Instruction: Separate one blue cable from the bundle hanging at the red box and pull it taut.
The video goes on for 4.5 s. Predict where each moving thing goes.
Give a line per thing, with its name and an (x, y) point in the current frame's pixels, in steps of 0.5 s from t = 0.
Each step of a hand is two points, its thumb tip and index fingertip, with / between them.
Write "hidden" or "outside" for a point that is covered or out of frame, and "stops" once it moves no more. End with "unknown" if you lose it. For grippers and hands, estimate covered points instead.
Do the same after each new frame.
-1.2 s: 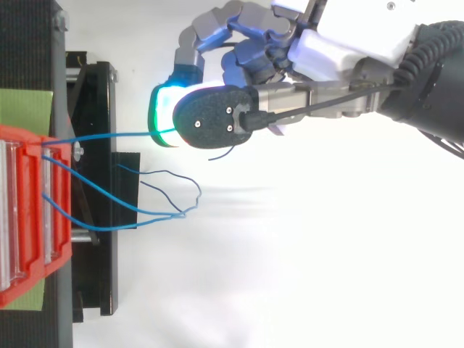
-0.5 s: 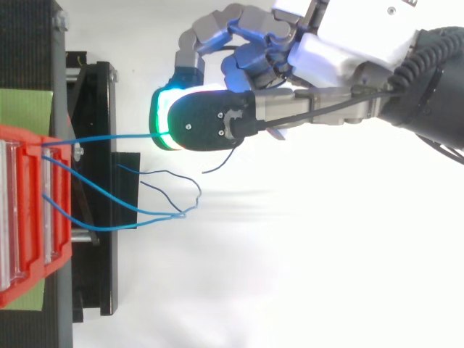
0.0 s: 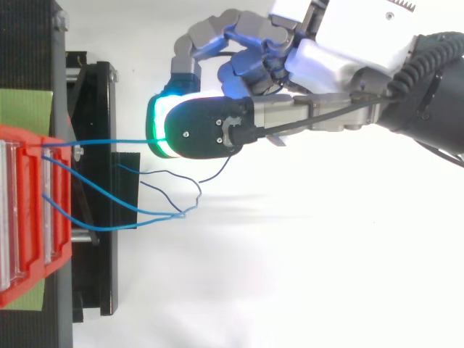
robot hand: (170, 135)/(167, 149) (166, 140)/(162, 152) (174, 138)/(170, 155) (177, 146)/(178, 157) (174, 153)/(178, 158) stops

